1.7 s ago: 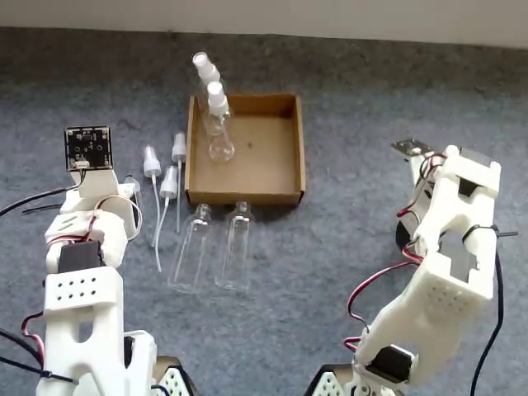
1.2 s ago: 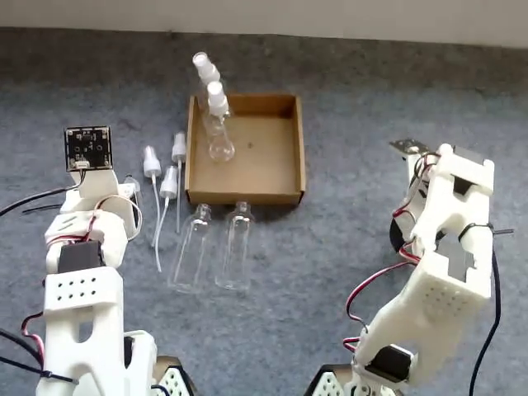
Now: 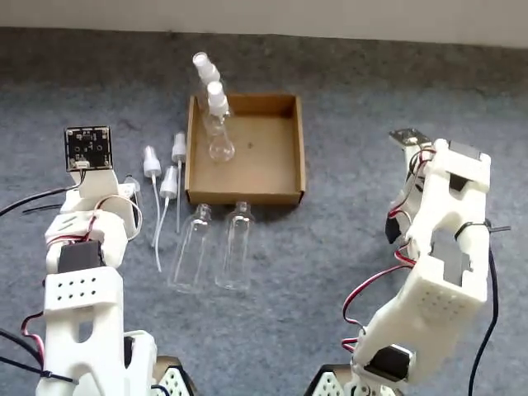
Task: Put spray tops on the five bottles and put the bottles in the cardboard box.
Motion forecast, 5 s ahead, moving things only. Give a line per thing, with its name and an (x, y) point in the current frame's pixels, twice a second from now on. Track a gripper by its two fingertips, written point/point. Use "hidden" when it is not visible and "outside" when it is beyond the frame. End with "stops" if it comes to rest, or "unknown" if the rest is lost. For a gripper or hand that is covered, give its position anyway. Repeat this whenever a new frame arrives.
clear plastic bottle: hidden hidden (383, 194) (337, 238) (327, 249) (321, 245) (297, 230) (271, 228) (266, 231) (269, 228) (275, 223)
white spray top: (153, 186) (153, 186) (153, 186) (153, 186) (143, 181) (113, 149) (108, 132) (182, 140) (266, 118) (286, 132) (280, 150)
left gripper: (101, 175)/(130, 177) (97, 177)/(126, 177) (102, 160)/(128, 159) (124, 150)/(150, 148) (132, 155)/(149, 154) (108, 125)/(124, 124) (102, 94)/(125, 94) (179, 81)/(209, 87) (270, 57)/(298, 68) (296, 78)/(320, 90) (284, 104)/(305, 114)
right gripper: (391, 243)/(422, 246) (397, 175)/(431, 177) (360, 160)/(402, 160) (311, 219)/(351, 211) (304, 227)/(344, 217) (298, 222)/(337, 209) (270, 202)/(308, 187) (242, 203)/(278, 185) (236, 209)/(270, 189) (239, 208)/(275, 185) (247, 206)/(285, 180)

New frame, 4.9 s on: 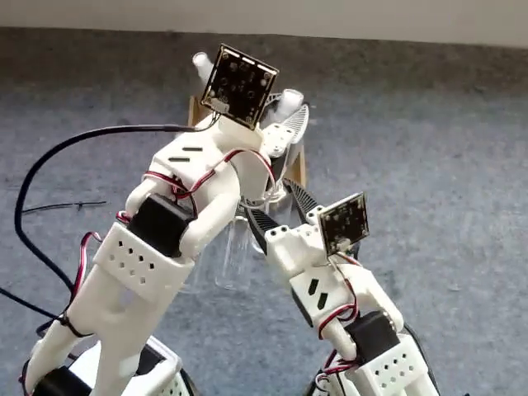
clear plastic bottle: (275, 223) (275, 224) (275, 224) (275, 224) (276, 224) (283, 223) (284, 214) (241, 186) (215, 196) (223, 202) (221, 172)
white spray top: (280, 144) (276, 165) (270, 178) (272, 181) (275, 183) (281, 181) (283, 167) (235, 139) (204, 152) (220, 161) (219, 131)
left gripper: (285, 95)/(307, 105) (275, 125)/(297, 135) (258, 136)/(285, 146) (249, 127)/(281, 137) (240, 121)/(275, 130) (235, 130)/(266, 140) (170, 125)/(217, 133) (154, 198)/(206, 210) (167, 200)/(220, 230) (165, 197)/(218, 224) (126, 190)/(192, 200)
right gripper: (246, 206)/(284, 179) (249, 204)/(287, 182) (250, 200)/(286, 182) (250, 198)/(286, 182) (252, 196)/(288, 182) (262, 193)/(297, 179) (264, 184)/(300, 171) (218, 162)/(253, 144) (188, 174)/(225, 156) (198, 173)/(234, 155) (196, 147)/(231, 131)

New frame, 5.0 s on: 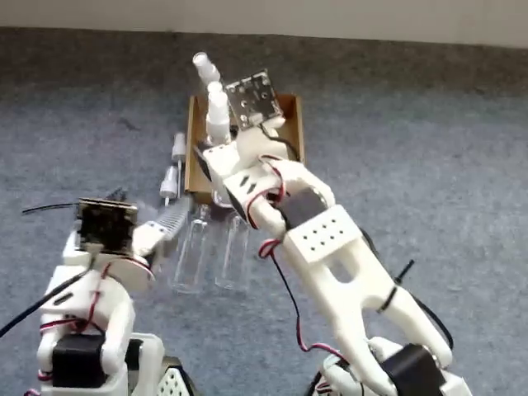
white spray top: (219, 130) (215, 136) (212, 142) (207, 143) (210, 141) (212, 140) (213, 137) (219, 140) stops
left gripper: (124, 190)/(190, 198) (107, 183)/(171, 191) (90, 176)/(153, 184) stops
right gripper: (196, 145)/(231, 130) (194, 147)/(230, 132) (193, 148)/(228, 134) (190, 149)/(224, 135) (193, 147)/(229, 135) (195, 146)/(232, 134) (194, 142)/(238, 131) (193, 140)/(241, 128) (194, 139)/(243, 126) (204, 161)/(252, 148) (218, 226)/(259, 210)

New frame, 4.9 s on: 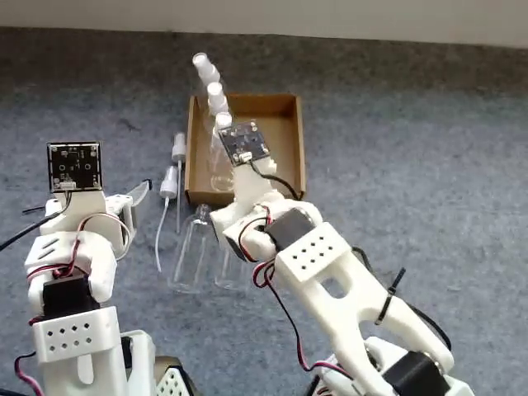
clear plastic bottle: (236, 247) (239, 252) (292, 256) (356, 259) (401, 262) (415, 257) (416, 256) (422, 250) (427, 239) (427, 239) hidden
right gripper: (216, 221)/(260, 205) (224, 245)/(258, 233) (277, 249)/(309, 242) (341, 247)/(373, 245) (386, 247)/(417, 250) (403, 238)/(434, 244) (403, 237)/(435, 244) (406, 229)/(441, 238) (407, 219)/(446, 229) (406, 221)/(446, 229) (400, 236)/(437, 241)

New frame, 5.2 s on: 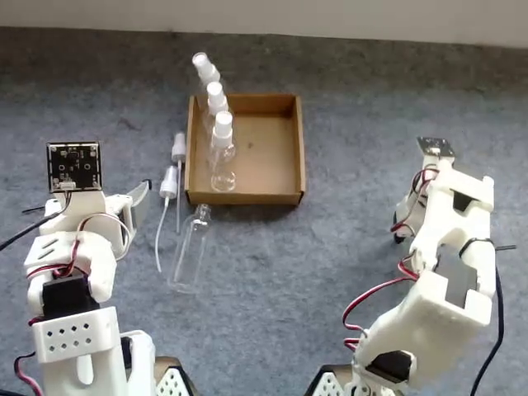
white spray top: (179, 172) (179, 172) (179, 172) (178, 172) (175, 171) (171, 171) (163, 169) (137, 158) (112, 147) (104, 145) (102, 145)
white spray top: (165, 208) (165, 208) (165, 208) (165, 208) hidden hidden hidden hidden (153, 209) stops
left gripper: (87, 175)/(149, 182) (87, 175)/(149, 182) (87, 174)/(148, 180) (96, 170)/(147, 171) (120, 161)/(159, 162) (144, 153)/(170, 154) (158, 144)/(174, 144) (131, 132)/(148, 131) (104, 120)/(122, 117) (97, 117)/(114, 115) (95, 118)/(112, 115)
right gripper: (398, 242)/(434, 247) (399, 227)/(435, 233) (397, 201)/(432, 207) (387, 192)/(422, 195) (371, 204)/(406, 203) (355, 215)/(389, 211) (346, 231)/(378, 224) (362, 263)/(392, 255) (378, 295)/(406, 287) (385, 315)/(412, 308) (390, 333)/(416, 326)

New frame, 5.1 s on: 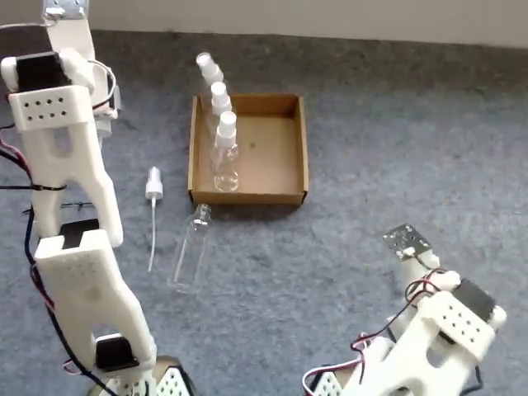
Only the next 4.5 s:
clear plastic bottle: hidden hidden hidden hidden hidden hidden hidden hidden (423, 243) (436, 236)
right gripper: (391, 337)/(417, 330) (395, 339)/(421, 336) (401, 323)/(429, 326) (418, 271)/(447, 281) (417, 306)/(445, 313) (399, 329)/(429, 334) (397, 300)/(428, 306) (398, 260)/(432, 269) (414, 230)/(448, 238) (451, 212)/(482, 217)

